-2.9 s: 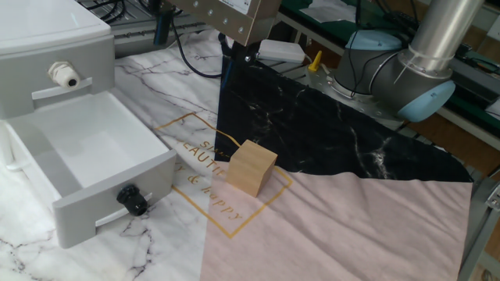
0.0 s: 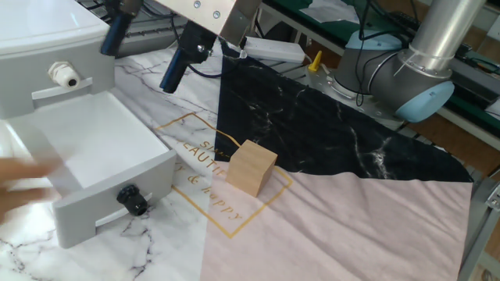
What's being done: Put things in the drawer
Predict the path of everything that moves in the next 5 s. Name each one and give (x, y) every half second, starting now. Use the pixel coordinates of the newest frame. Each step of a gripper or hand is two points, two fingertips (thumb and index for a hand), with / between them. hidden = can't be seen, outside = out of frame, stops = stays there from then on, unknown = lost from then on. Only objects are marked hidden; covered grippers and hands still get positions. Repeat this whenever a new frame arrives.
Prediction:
gripper: (130, 63)/(124, 60) (159, 70)/(154, 67) (183, 73)/(179, 70) (207, 77)/(203, 75) (210, 72)/(206, 70) (214, 68)/(210, 66) (210, 66)/(206, 64) (204, 63)/(200, 61) (207, 61)/(203, 58) stops

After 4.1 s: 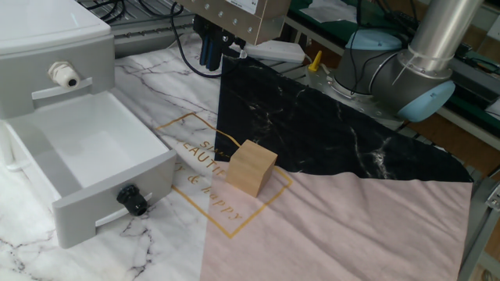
gripper: (209, 59)/(205, 57) (208, 59)/(204, 56) (207, 58)/(203, 55) (210, 58)/(206, 56) (211, 56)/(207, 54) (211, 54)/(207, 52) (217, 56)/(213, 54) (220, 57)/(216, 55) (225, 51)/(221, 49) (228, 56)/(224, 54) (247, 93)/(243, 91)

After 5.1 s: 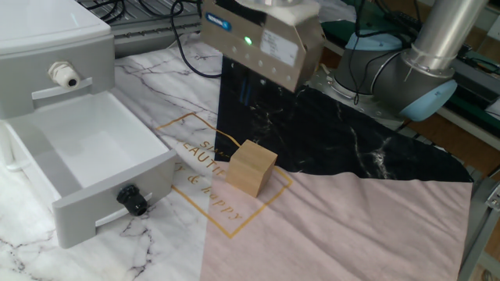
gripper: (248, 95)/(244, 93) (247, 104)/(243, 102) (255, 112)/(248, 109) (277, 130)/(215, 109) (279, 143)/(223, 117) (271, 157)/(233, 136) (269, 162)/(233, 142) (265, 163)/(229, 143) (264, 167)/(228, 149) (270, 162)/(234, 144) (277, 157)/(241, 141)

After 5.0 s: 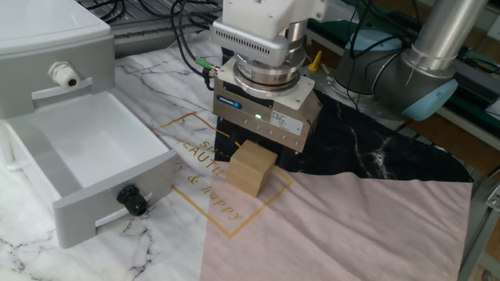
gripper: (277, 157)/(240, 140) (273, 160)/(237, 143) (266, 168)/(231, 151) (269, 169)/(234, 152) (264, 167)/(240, 155) (259, 162)/(247, 156) (254, 158)/(251, 157) (260, 164)/(248, 158) (255, 160)/(251, 158) stops

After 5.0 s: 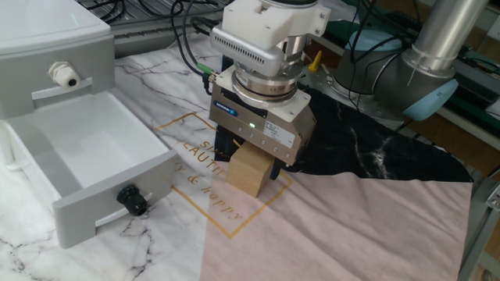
gripper: (252, 159)/(248, 156) (255, 159)/(252, 157) (255, 157)/(252, 155) (257, 157)/(253, 155) (259, 156)/(256, 154) (262, 156)/(258, 154) (263, 157)/(259, 155) (257, 156)/(253, 154) (256, 158)/(250, 154) (276, 170)/(241, 152) (267, 165)/(243, 153)

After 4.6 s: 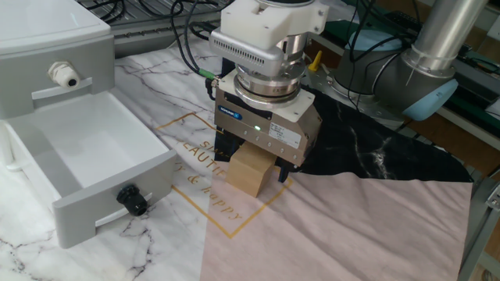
human hand: outside outside outside outside outside (87, 214)/(134, 141) (69, 220)/(124, 142) (48, 229)/(111, 144) (39, 232)/(106, 144) outside outside
gripper: (276, 171)/(241, 152) (266, 164)/(243, 152) (264, 162)/(241, 149) (261, 152)/(236, 137) (246, 143)/(230, 136) (230, 149)/(224, 146) (221, 157)/(201, 147) (225, 156)/(204, 147) (238, 155)/(217, 147) (261, 142)/(245, 135) (257, 149)/(230, 136)

